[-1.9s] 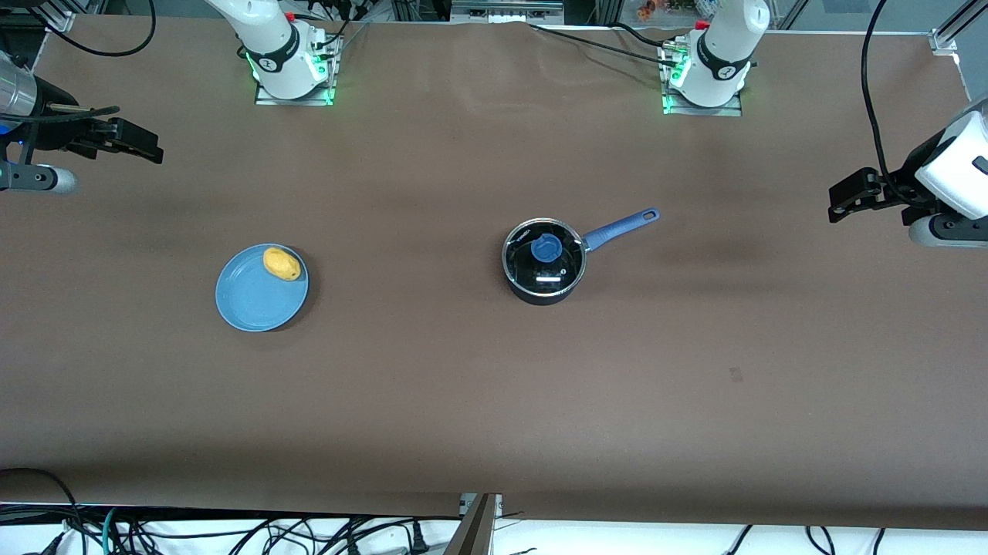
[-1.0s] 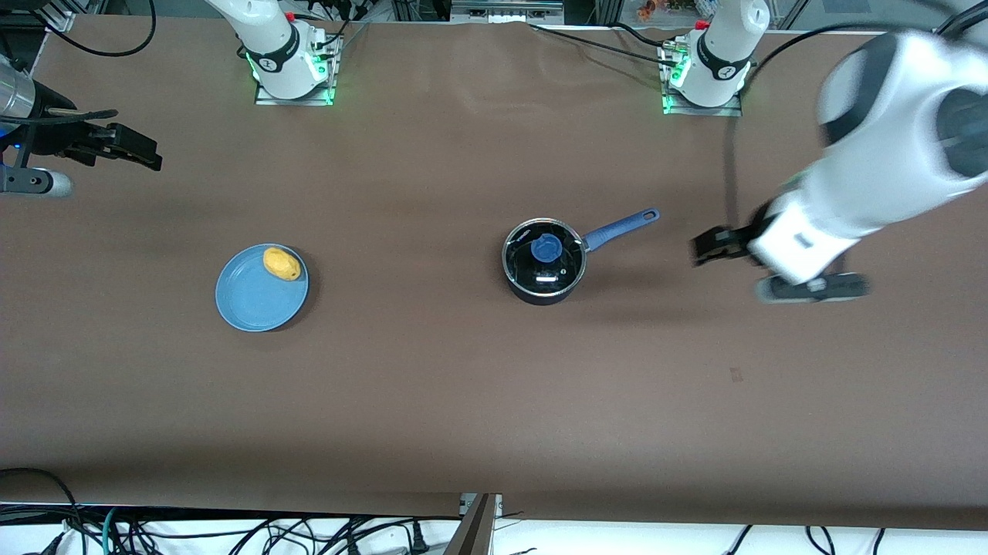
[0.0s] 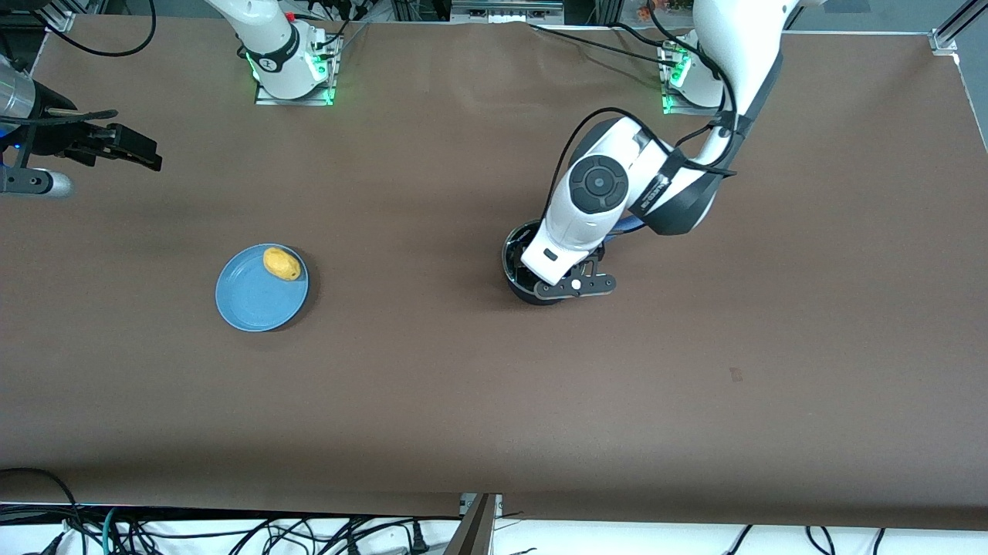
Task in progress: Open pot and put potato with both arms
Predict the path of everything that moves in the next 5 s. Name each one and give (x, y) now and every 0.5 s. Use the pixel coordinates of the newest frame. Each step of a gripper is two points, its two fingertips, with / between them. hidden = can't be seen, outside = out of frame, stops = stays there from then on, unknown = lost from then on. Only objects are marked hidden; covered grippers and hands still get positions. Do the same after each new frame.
glass lid with blue knob: (543, 257) (543, 257) (543, 257) (544, 257) (569, 267) (671, 307) (731, 313) (790, 320) stops
robot's left gripper: (530, 266)/(575, 262) (525, 255)/(568, 253) (521, 249)/(563, 246) (529, 250)/(558, 248) (546, 251)/(577, 250) (678, 302)/(711, 307) (779, 310)/(810, 316) (791, 316)/(819, 320) (795, 317)/(837, 322) (832, 276)/(881, 279) (853, 236)/(910, 236)
robot's right gripper: (97, 160)/(157, 165) (97, 161)/(157, 165) (97, 161)/(157, 165) (97, 161)/(157, 165) (97, 161)/(157, 165) (96, 161)/(156, 166) (125, 191)/(182, 193) (208, 253)/(255, 243) (245, 273)/(285, 257) (260, 273)/(296, 256) (266, 272)/(295, 258)

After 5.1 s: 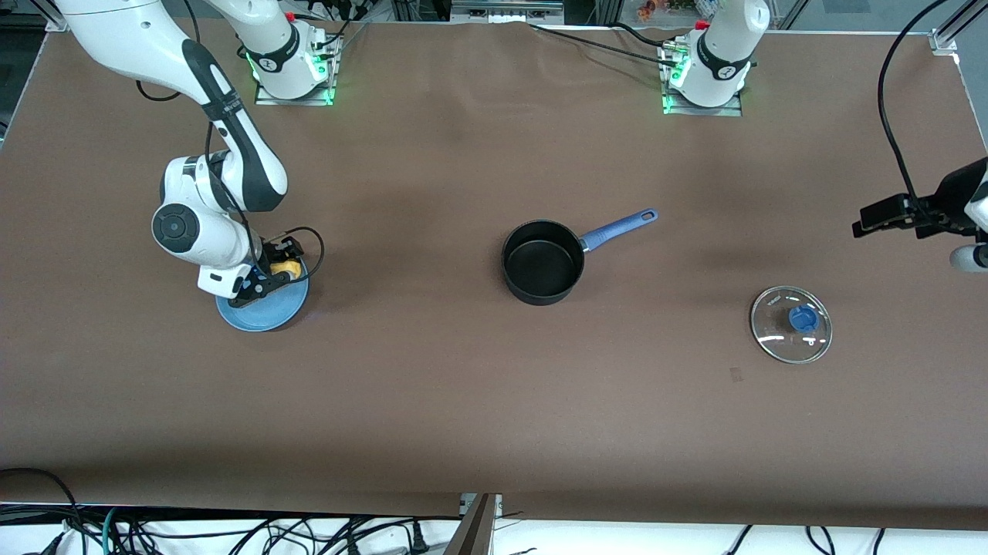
yellow potato: (281, 264) (271, 265) (328, 259) (426, 261) (519, 262) (521, 268) (527, 261) (533, 250) stops
robot's left gripper: (856, 231)/(914, 231) (828, 220)/(888, 221) (816, 226)/(874, 227) stops
robot's right gripper: (266, 272)/(294, 259) (256, 273)/(281, 263) (314, 268)/(338, 264) (431, 273)/(454, 278) (507, 263)/(525, 276) (520, 246)/(549, 270) (482, 254)/(514, 280) (354, 228)/(396, 252) (195, 180)/(242, 197) (129, 173)/(182, 181) (105, 173)/(162, 178)

